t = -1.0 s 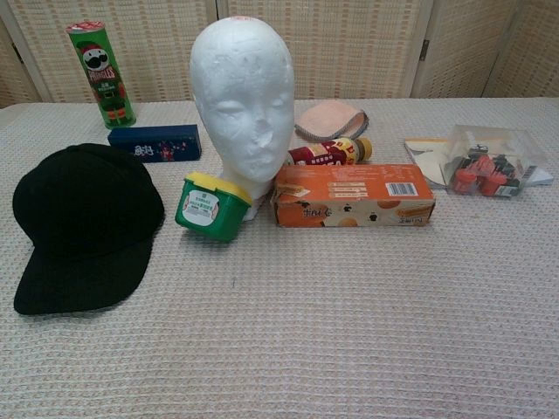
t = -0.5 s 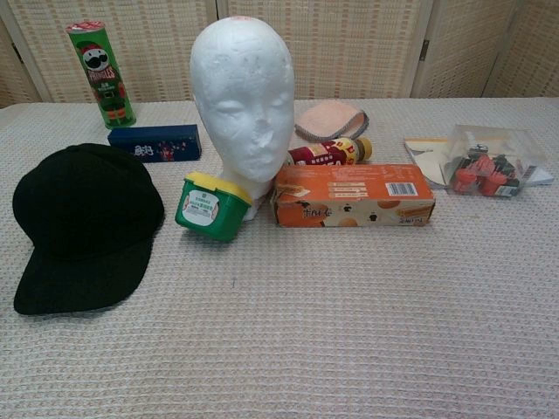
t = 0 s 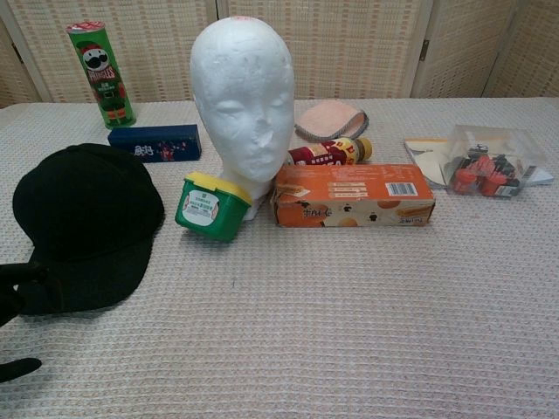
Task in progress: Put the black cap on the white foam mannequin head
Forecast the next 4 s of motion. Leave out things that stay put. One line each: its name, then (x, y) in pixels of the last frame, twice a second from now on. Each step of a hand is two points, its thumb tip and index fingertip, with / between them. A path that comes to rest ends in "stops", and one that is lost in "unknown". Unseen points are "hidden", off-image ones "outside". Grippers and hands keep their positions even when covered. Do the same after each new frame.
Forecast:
black baseball cap: (87, 225) (87, 225) (87, 225) (86, 204) (54, 125) (92, 26) (213, 16) (242, 47) (245, 75)
left five-fingered robot hand: (40, 363)/(59, 304) (78, 319)/(89, 269) (73, 304)/(85, 279) (48, 267)/(58, 250) outside outside (208, 2)/(218, 0) (233, 73)/(242, 60) (142, 157)/(170, 44)

